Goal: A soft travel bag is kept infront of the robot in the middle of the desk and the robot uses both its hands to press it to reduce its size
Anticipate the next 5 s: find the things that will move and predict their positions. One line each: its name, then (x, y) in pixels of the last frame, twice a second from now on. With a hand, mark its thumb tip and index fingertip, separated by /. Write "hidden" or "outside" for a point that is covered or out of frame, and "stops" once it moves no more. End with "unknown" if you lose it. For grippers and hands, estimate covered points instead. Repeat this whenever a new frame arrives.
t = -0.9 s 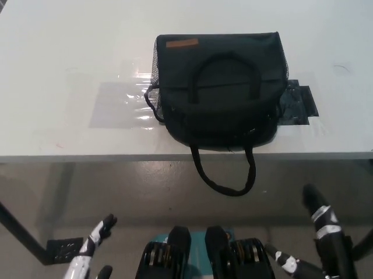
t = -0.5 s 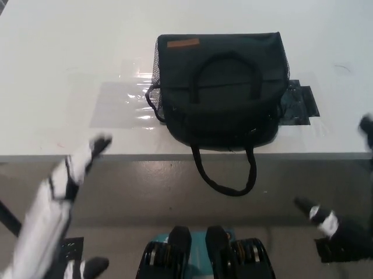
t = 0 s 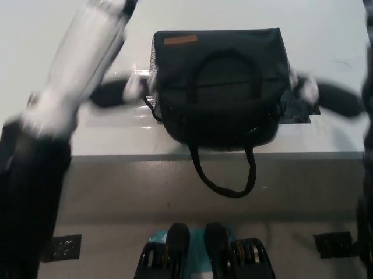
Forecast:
black soft travel bag: (219, 92) (219, 92) (219, 92) (220, 94) (215, 110) (213, 121) (212, 124) (205, 118) (216, 112) stops
left robot hand: (162, 83)/(146, 0) (209, 25)/(194, 0) (230, 57)/(207, 25) (235, 87)/(205, 50) (231, 117)/(202, 80) (226, 134)/(199, 96) (224, 138)/(197, 100) (212, 126)/(186, 90) (154, 84)/(128, 55) (157, 86)/(136, 50) (171, 109)/(160, 52)
right robot hand: (277, 77)/(358, 0) (234, 27)/(283, 0) (203, 47)/(226, 0) (199, 73)/(213, 13) (197, 102)/(215, 57) (196, 119)/(218, 81) (195, 123)/(219, 85) (188, 110)/(216, 76) (210, 106)/(238, 58) (232, 94)/(266, 28) (262, 63)/(312, 0)

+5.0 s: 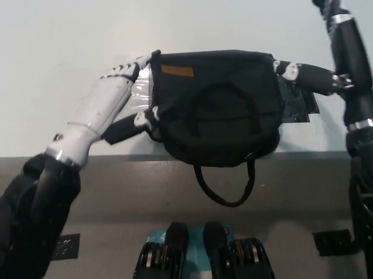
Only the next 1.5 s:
left robot hand: (171, 109)/(160, 52) (114, 208)/(116, 137) (98, 241)/(105, 190) (108, 244)/(112, 212)
right robot hand: (262, 63)/(312, 0) (283, 177)/(341, 89) (267, 234)/(308, 162) (261, 244)/(296, 187)

